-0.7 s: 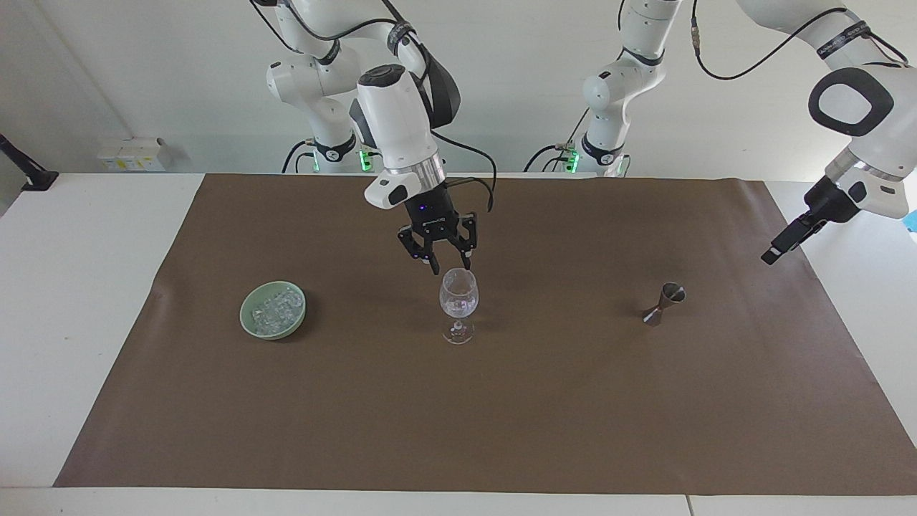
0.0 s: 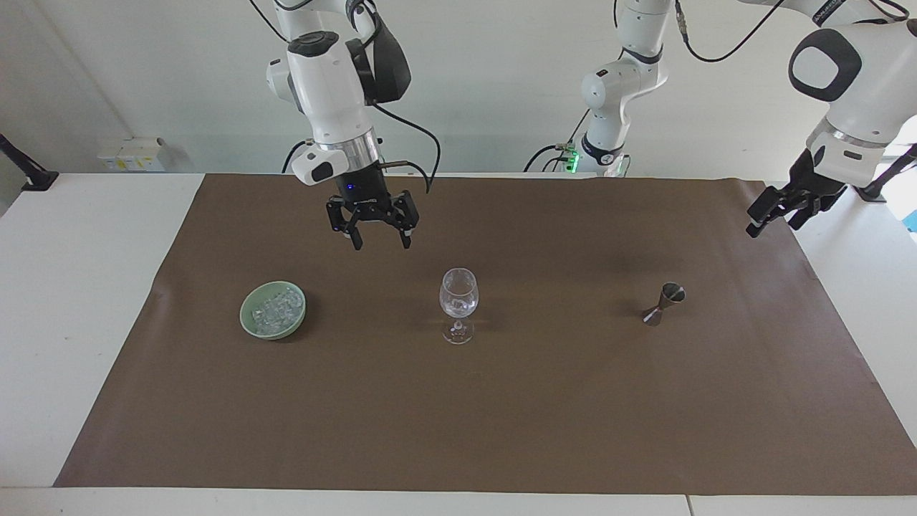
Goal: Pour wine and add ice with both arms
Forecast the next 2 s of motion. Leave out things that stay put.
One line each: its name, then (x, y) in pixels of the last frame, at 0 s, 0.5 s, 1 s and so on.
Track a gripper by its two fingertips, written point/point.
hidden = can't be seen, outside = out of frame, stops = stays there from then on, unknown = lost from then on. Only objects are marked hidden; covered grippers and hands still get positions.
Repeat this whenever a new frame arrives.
robot's left gripper: (754, 233)/(793, 226) (708, 225)/(753, 223) (718, 205)/(765, 205) (719, 182)/(767, 181) (708, 182)/(757, 183)
robot's right gripper: (363, 248)/(407, 247) (303, 222)/(351, 221) (261, 196)/(314, 199) (251, 191)/(305, 194) (252, 196)/(304, 197)

